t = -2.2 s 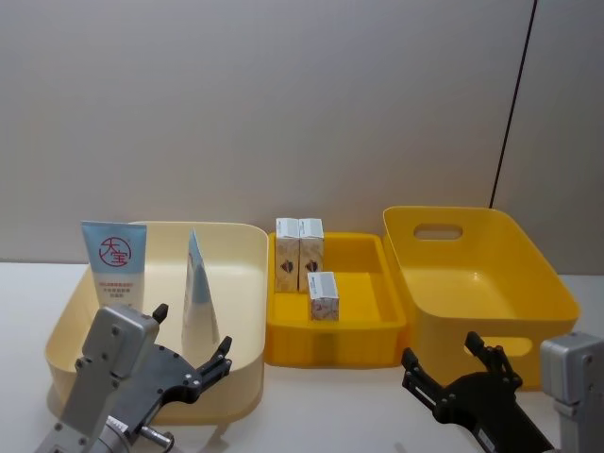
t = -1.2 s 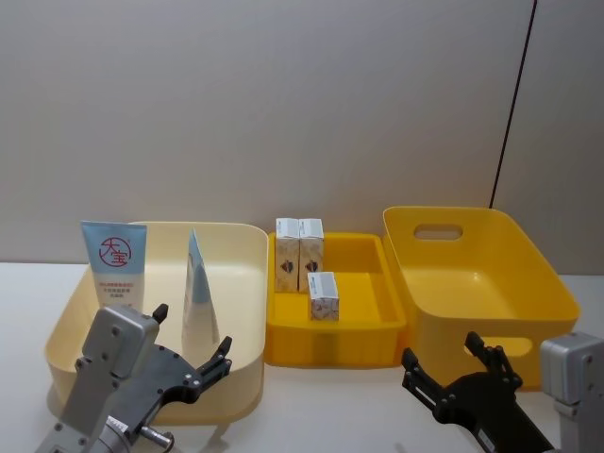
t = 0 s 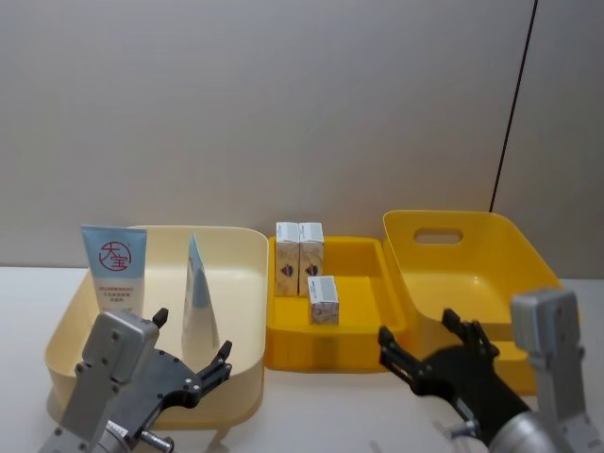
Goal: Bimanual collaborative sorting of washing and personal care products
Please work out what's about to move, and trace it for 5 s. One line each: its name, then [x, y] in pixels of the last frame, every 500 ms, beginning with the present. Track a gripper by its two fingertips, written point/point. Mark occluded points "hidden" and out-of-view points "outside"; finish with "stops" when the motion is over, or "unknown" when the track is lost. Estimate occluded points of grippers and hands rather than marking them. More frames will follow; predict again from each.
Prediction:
small white carton with pink floral print: [324, 306] [324, 306] [324, 306] [324, 306] [324, 306] [324, 306] [324, 306] [321, 306] [315, 304] [320, 285] [334, 246]
robot's right gripper: [382, 331]/[444, 311] [360, 292]/[421, 274] [345, 290]/[401, 274] [321, 296]/[376, 281] [307, 305]/[361, 291] [299, 306]/[352, 291] [292, 305]/[344, 289] [292, 302]/[334, 289] [300, 299]/[323, 292] [304, 282]/[327, 274] [320, 233]/[344, 226]

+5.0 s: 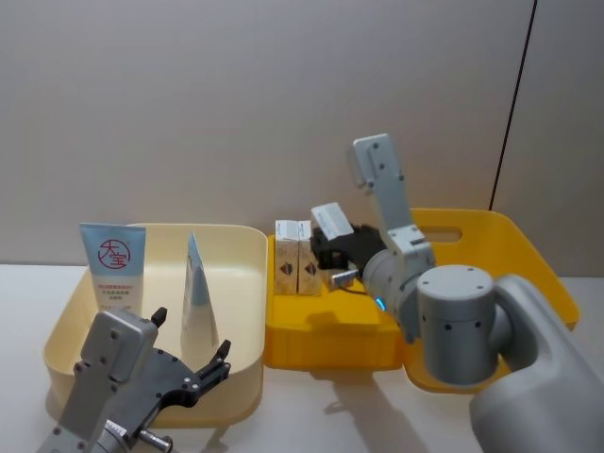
small white carton with pink floral print: [334, 246] [385, 190] [418, 194] [454, 228] [494, 348] [496, 350] stops
robot's left gripper: [164, 309]/[225, 341] [164, 309]/[225, 341] [164, 309]/[225, 341] [164, 309]/[225, 341] [164, 309]/[225, 341] [171, 283]/[231, 317] [193, 270]/[250, 307] [191, 269]/[246, 304] [186, 256]/[241, 291] [190, 260]/[241, 295] [177, 264]/[227, 297]
robot's right gripper: [320, 233]/[344, 226] [370, 174]/[396, 167] [432, 165]/[459, 159] [426, 194]/[452, 188] [384, 231]/[432, 222] [368, 246]/[419, 236] [364, 249]/[414, 240] stops

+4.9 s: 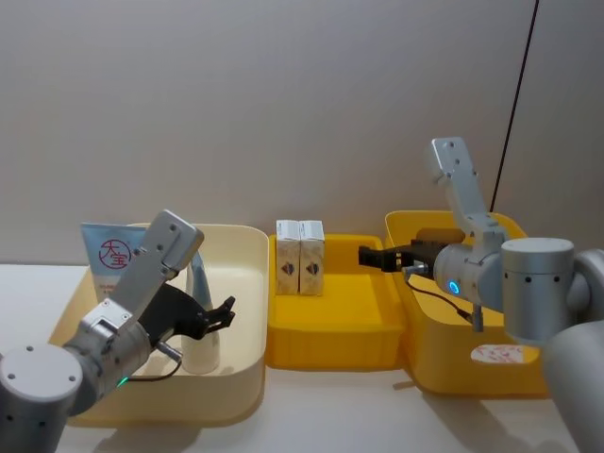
blue and white cleanser tube: [199, 307] [199, 307] [199, 307] [199, 307] [196, 306] [193, 304] [192, 303] [192, 303] [191, 297] [186, 258] [195, 192]
robot's left gripper: [179, 264]/[229, 297] [173, 264]/[223, 298] [175, 267]/[224, 300] [175, 269]/[223, 302] [183, 274]/[215, 297] [190, 279]/[208, 292] [191, 280]/[206, 291] [191, 281]/[206, 291] [190, 280]/[205, 290] [185, 231]/[201, 242] [191, 164]/[209, 175]

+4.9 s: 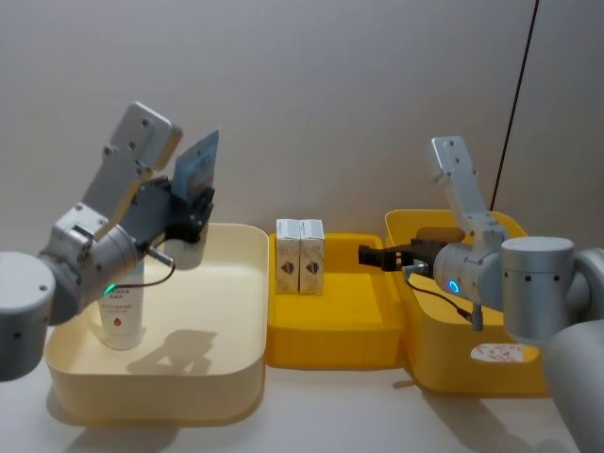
blue and white cleanser tube: [192, 201] [206, 155] [215, 142] [221, 140] [219, 143] [221, 149] [223, 158] [224, 160] [223, 162] stops
robot's left gripper: [189, 178]/[207, 189] [202, 126]/[221, 136] [213, 120]/[232, 128] [219, 123]/[237, 130] [216, 126]/[234, 133] [218, 131]/[236, 138] [219, 136]/[238, 144] [221, 139]/[239, 146] [221, 141]/[239, 148] [218, 144]/[237, 152] [218, 145]/[236, 153]
robot's right gripper: [363, 251]/[413, 242] [356, 242]/[405, 228] [334, 226]/[382, 199] [313, 226]/[358, 192] [279, 232]/[318, 195] [241, 232]/[274, 192] [225, 226]/[257, 184] [218, 224]/[250, 181] [202, 221]/[236, 177] [194, 221]/[228, 178] [193, 220]/[225, 179]

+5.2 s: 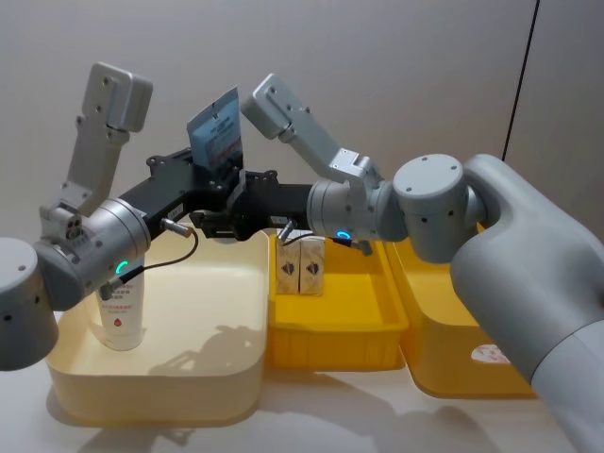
blue and white cleanser tube: [220, 166] [220, 166] [220, 166] [225, 164] [256, 163] [314, 162] [371, 160] [432, 162] [499, 168] [565, 174] [531, 175]
robot's left gripper: [218, 145]/[236, 153] [218, 145]/[236, 153] [218, 146]/[237, 153] [207, 140]/[250, 158] [199, 138]/[257, 161] stops
robot's right gripper: [194, 216]/[220, 183] [196, 213]/[218, 186] [196, 213]/[217, 186] [197, 213]/[218, 186] [232, 212]/[253, 186] [287, 207]/[311, 185] [350, 199]/[377, 180] [418, 198]/[448, 181] [495, 200]/[529, 185] [560, 206]/[598, 192] [529, 206]/[563, 191]

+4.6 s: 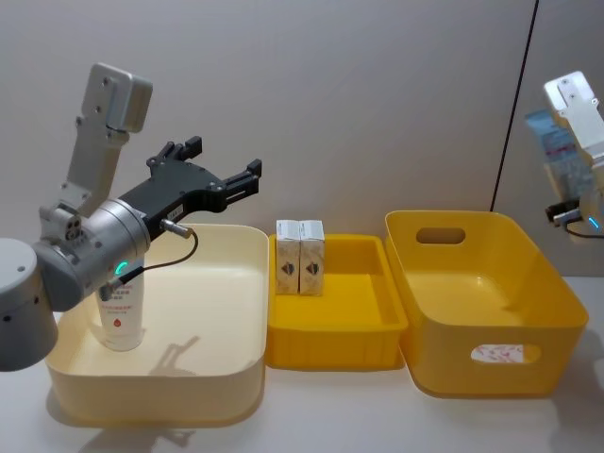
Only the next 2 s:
blue and white cleanser tube: [566, 174] [522, 175] [485, 189] [472, 251] [462, 301]
robot's right gripper: [562, 207]/[600, 193] [517, 207]/[550, 191] [472, 226]/[499, 207] [464, 244]/[489, 224] [460, 256]/[498, 223]

